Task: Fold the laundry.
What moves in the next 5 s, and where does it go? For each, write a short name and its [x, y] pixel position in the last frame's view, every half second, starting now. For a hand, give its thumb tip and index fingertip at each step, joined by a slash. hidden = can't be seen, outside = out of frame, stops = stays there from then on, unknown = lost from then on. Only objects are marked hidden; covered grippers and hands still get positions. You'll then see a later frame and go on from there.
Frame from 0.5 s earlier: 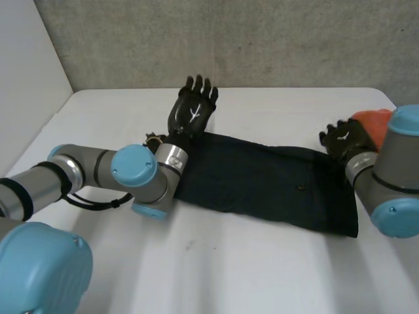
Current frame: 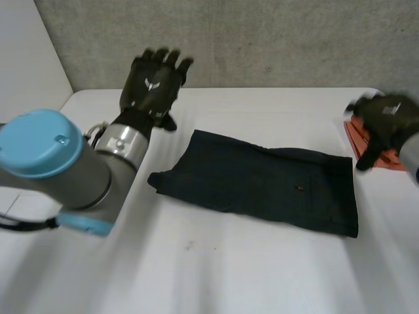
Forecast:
dark folded shorts: [263, 183] [263, 183] [263, 183] [263, 183] [264, 184] [264, 184] [264, 184] [264, 184] [283, 190] [257, 195] [249, 196]
left black-gloved robot hand: [174, 129]/[191, 60] [171, 153]/[187, 85] [167, 178]/[184, 111] [165, 192]/[182, 127] [165, 192]/[181, 125] [164, 192]/[180, 124] [165, 193]/[181, 127] [166, 196]/[182, 131] [165, 187]/[181, 122] [167, 151]/[179, 82] [221, 177]/[245, 116]
right black-gloved robot hand: [359, 169]/[346, 109] [359, 196]/[347, 139] [358, 224]/[348, 169] [352, 236]/[343, 181] [339, 223]/[327, 167] [326, 211]/[311, 152] [334, 215]/[321, 167] [347, 222]/[337, 190] [347, 174]/[332, 145] [245, 187]/[234, 155] [292, 184]/[274, 126]

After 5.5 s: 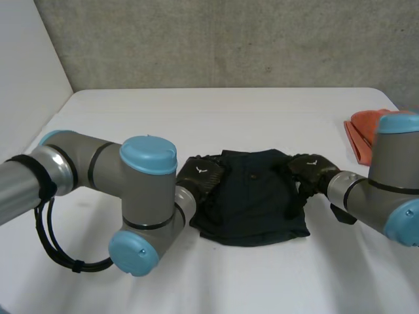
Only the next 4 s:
dark folded shorts: [249, 197] [248, 197] [243, 197] [270, 177] [298, 158] [325, 138] [373, 93] [392, 123] [392, 124]
left black-gloved robot hand: [219, 222]/[228, 164] [238, 165]/[281, 89] [235, 171]/[275, 101] [230, 172]/[268, 103] [225, 173]/[262, 104] [220, 174]/[255, 106] [217, 173]/[251, 106] [216, 175]/[249, 107] [216, 171]/[249, 103]
right black-gloved robot hand: [289, 216]/[275, 166] [293, 224]/[275, 154] [268, 243]/[245, 186] [295, 212]/[276, 164] [321, 181]/[308, 142] [347, 150]/[340, 120] [386, 69]/[378, 33] outside outside

